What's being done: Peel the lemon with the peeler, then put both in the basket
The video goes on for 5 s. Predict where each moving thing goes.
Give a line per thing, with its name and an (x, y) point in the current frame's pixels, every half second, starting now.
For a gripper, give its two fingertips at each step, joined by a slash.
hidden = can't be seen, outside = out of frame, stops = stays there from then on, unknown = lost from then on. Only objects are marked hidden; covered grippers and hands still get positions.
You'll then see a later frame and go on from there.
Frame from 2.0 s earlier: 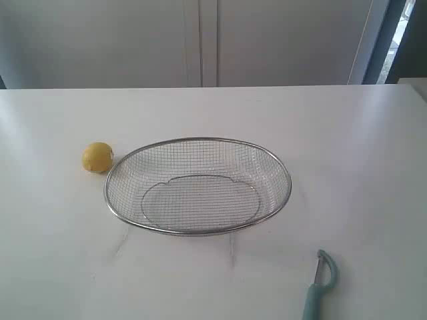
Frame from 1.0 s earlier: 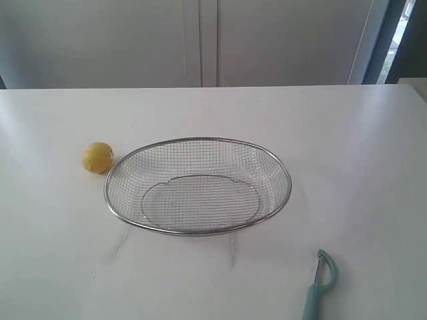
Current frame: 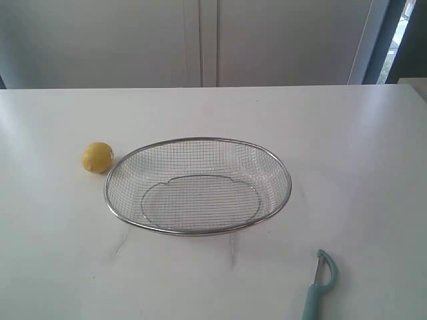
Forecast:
robot's right gripper: outside outside outside outside outside outside outside outside outside (423, 244)/(424, 245) (378, 261)/(378, 261)

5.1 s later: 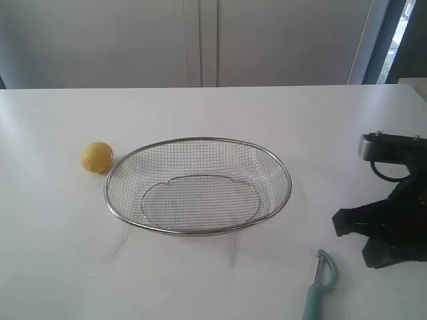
robot's right gripper: (369, 262)/(370, 262) (325, 274)/(325, 274) (315, 276)/(315, 276) (306, 286)/(333, 296) (302, 289)/(329, 300) (300, 286)/(327, 297) (300, 292)/(327, 304) (297, 295)/(324, 306) (297, 295)/(324, 307) (299, 299)/(326, 310) (306, 308)/(324, 316)

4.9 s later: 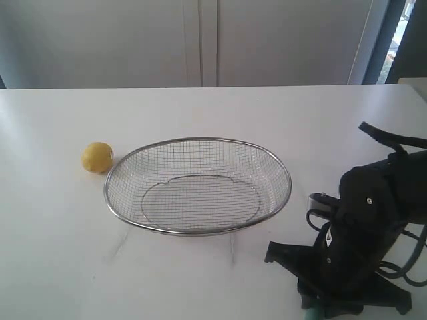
teal peeler: (319, 295) (318, 291) (321, 275) (322, 267) (323, 259) (327, 254) (320, 236) (311, 212) (304, 186) (307, 177) (306, 186)
robot's right gripper: (302, 307)/(326, 317) (304, 304)/(322, 310) (307, 280)/(325, 284) (307, 276)/(325, 279) (308, 265)/(326, 266) (312, 263)/(329, 258) (304, 245)/(318, 236) (290, 219)/(304, 210) (289, 197)/(303, 188) (298, 188)/(311, 177) (294, 197)/(306, 186)

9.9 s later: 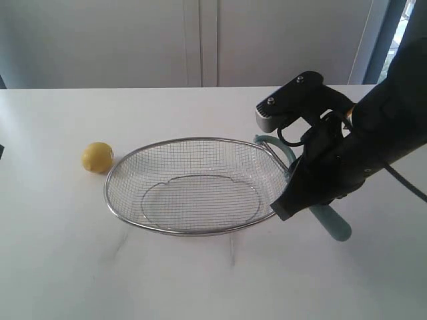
yellow lemon: (97, 157) (97, 157) (97, 157) (97, 157) (97, 157) (97, 157) (97, 157) (97, 157) (96, 158) (96, 158) (91, 144)
robot's left gripper: outside (45, 156)/(48, 156) (82, 147)/(85, 147) (85, 142)/(94, 143) (75, 147)/(109, 149) (72, 146)/(113, 149) (74, 157)/(116, 161) (75, 162)/(116, 166) (81, 165)/(110, 168) (81, 166)/(110, 168) (77, 152)/(107, 156)

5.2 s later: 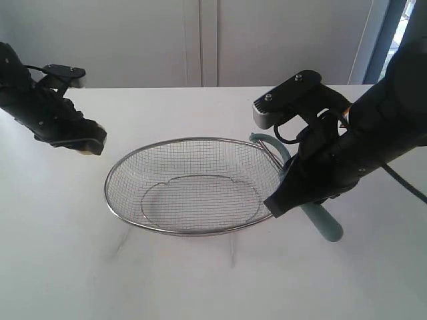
yellow lemon: (89, 139) (80, 126) (63, 106) (57, 103) (61, 110) (65, 118) (83, 131) (97, 134) (104, 145) (124, 157) (154, 163)
teal peeler: (297, 185) (296, 183) (295, 182) (292, 182) (288, 183) (283, 184) (282, 184) (282, 184) (282, 183) (279, 187) (276, 194)
robot's left gripper: (74, 147)/(105, 150) (65, 134)/(96, 138) (42, 113)/(78, 116) (8, 114)/(49, 118) (8, 95)/(48, 95) (42, 125)/(75, 123) (69, 149)/(98, 148) (91, 146)/(115, 146) (89, 159)/(115, 160) (122, 176)/(151, 187) (141, 168)/(165, 192)
robot's right gripper: (284, 196)/(297, 186) (283, 195)/(296, 185) (282, 194)/(295, 184) (274, 196)/(287, 187) (270, 196)/(283, 188) (267, 194)/(281, 186) (267, 194)/(281, 186) (267, 194)/(281, 186) (267, 193)/(281, 185) (267, 193)/(281, 185) (262, 202)/(275, 195)

